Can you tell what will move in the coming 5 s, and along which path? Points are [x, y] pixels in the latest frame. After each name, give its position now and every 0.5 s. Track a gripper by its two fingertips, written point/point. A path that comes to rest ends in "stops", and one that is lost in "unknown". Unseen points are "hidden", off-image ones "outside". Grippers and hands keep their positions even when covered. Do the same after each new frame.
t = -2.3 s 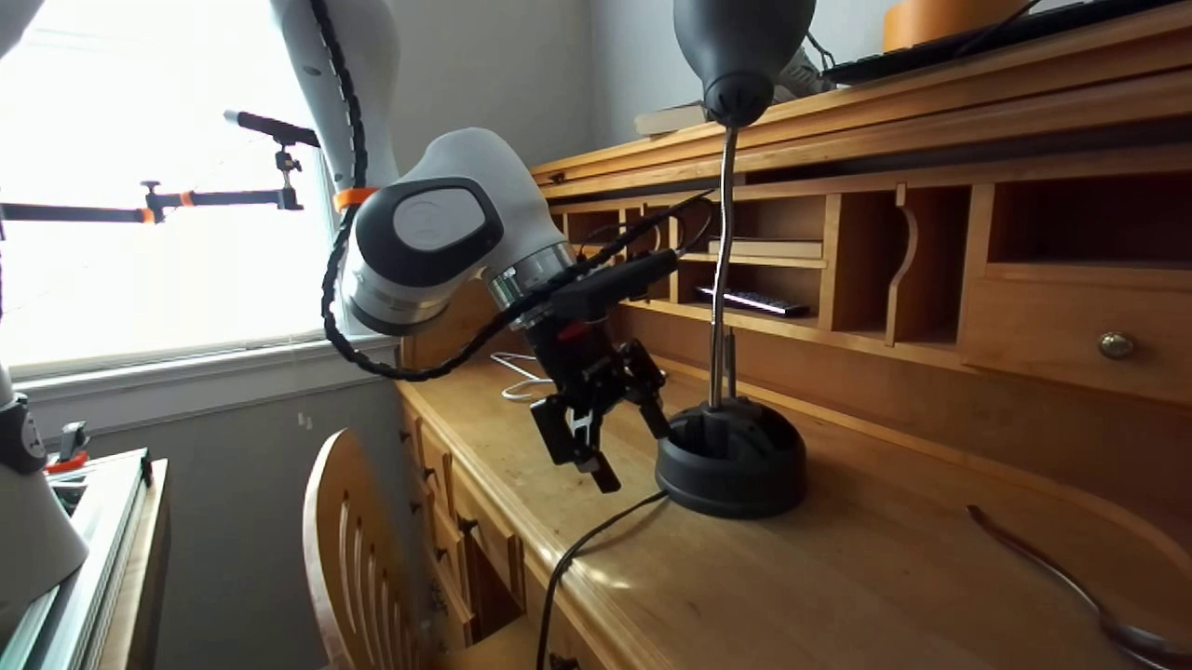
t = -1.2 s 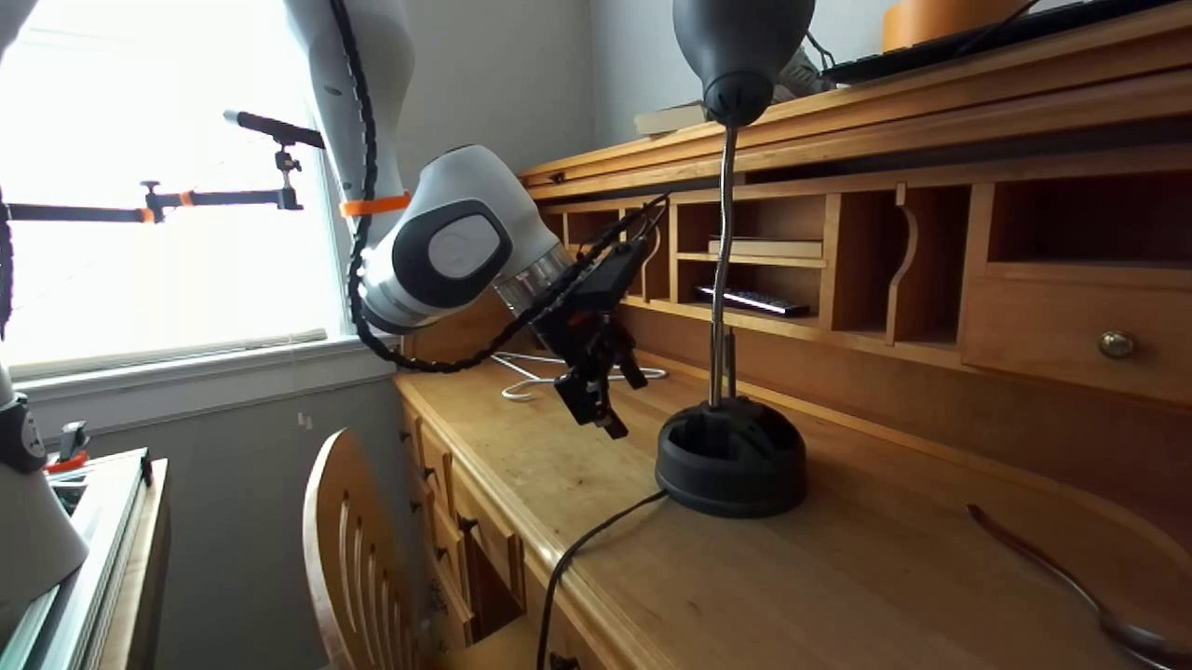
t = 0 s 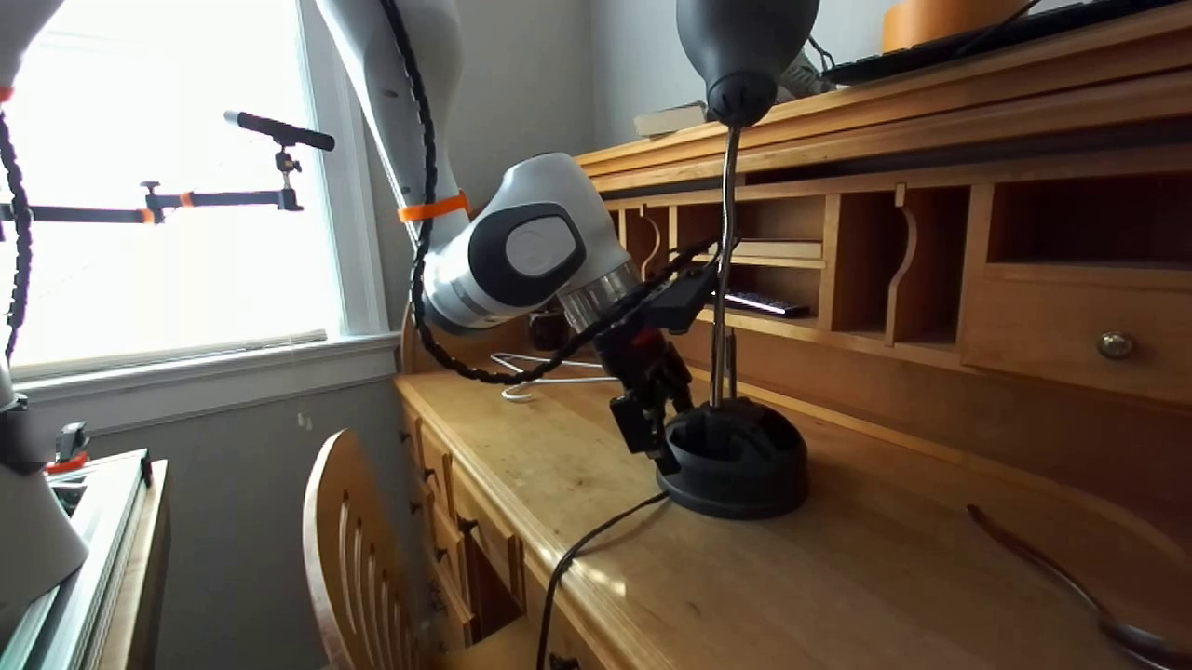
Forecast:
black gooseneck desk lamp: [736, 270] [762, 273] stops
dark pen: [732, 387] [723, 394] [698, 400] [698, 400] [698, 400] [698, 400] [700, 400] [704, 400] [707, 400] [712, 387] [709, 360]
gripper: [692, 426]/[674, 469] [712, 441]/[697, 484] [712, 463]/[693, 506] [667, 428]/[649, 472] [637, 374]/[628, 414] [641, 342]/[642, 378] [666, 336]/[674, 370] [696, 344]/[704, 375] [709, 356]/[714, 378] [722, 357]/[723, 363] [719, 335]/[720, 341]

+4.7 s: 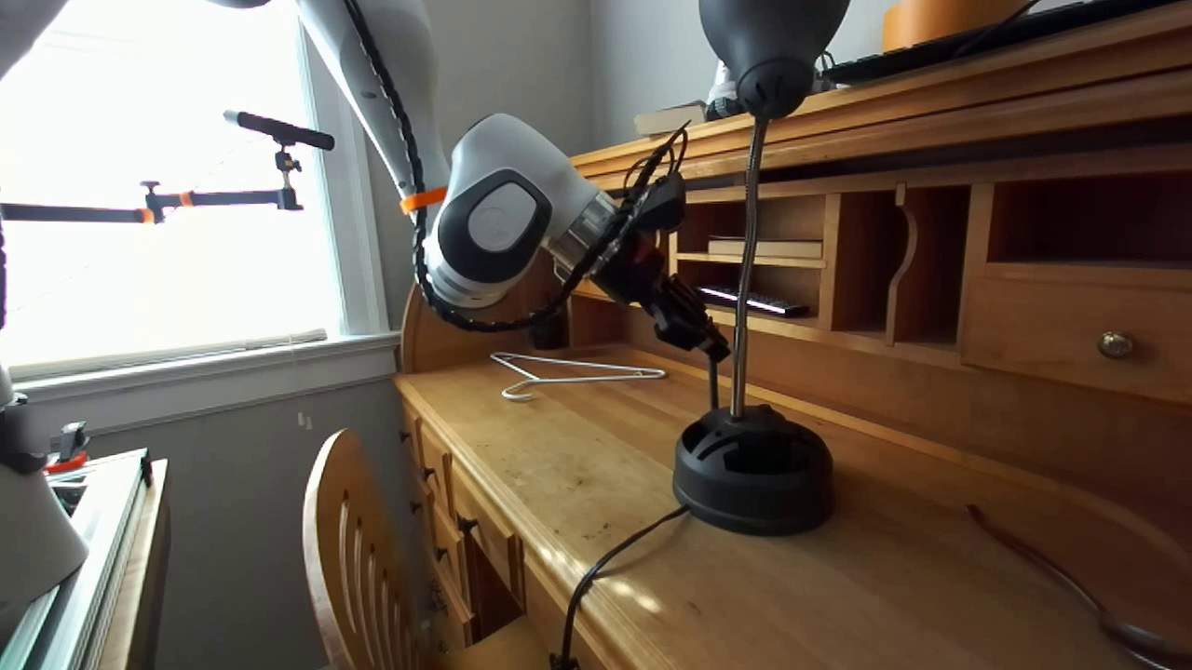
dark pen: [713, 381] [707, 349] [701, 360] [694, 384] [696, 410] [710, 419] [716, 419] stops
gripper: [722, 350]/[723, 356] [716, 326]/[717, 332] [710, 324]/[710, 330] [704, 349]/[704, 356] [707, 378]/[706, 384] [722, 391]/[722, 397] [728, 390]/[728, 396] [734, 382]/[733, 399] [733, 365]/[730, 402] [728, 363]/[720, 403] [679, 350]/[667, 393]

